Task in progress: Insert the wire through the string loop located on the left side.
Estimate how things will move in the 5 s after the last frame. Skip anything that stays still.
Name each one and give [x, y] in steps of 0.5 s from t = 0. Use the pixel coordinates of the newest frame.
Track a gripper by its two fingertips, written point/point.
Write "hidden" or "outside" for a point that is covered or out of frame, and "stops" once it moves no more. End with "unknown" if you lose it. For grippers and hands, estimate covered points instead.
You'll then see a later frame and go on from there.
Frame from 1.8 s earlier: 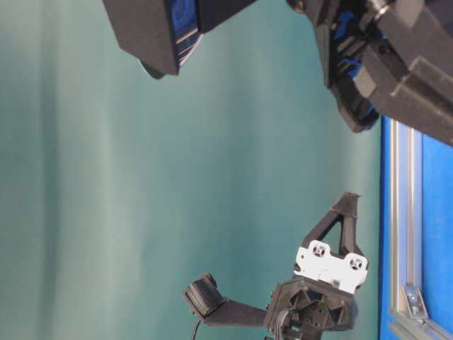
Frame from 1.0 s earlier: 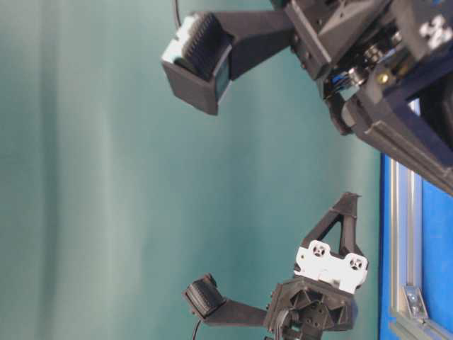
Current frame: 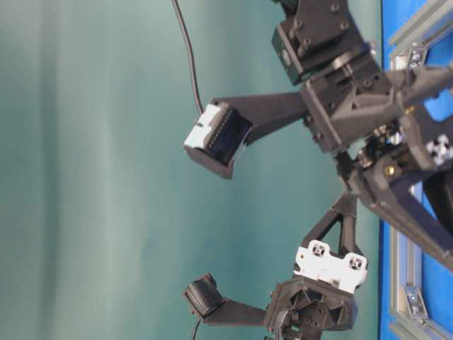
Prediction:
left gripper: [355, 194]/[351, 193] [353, 193]/[350, 192] [353, 193]/[350, 192] [353, 193]/[350, 192] [353, 193]/[350, 192] [353, 193]/[350, 192] [353, 193]/[350, 192] [353, 193]/[350, 192] [356, 229]/[353, 227] [359, 258]/[355, 256] outside

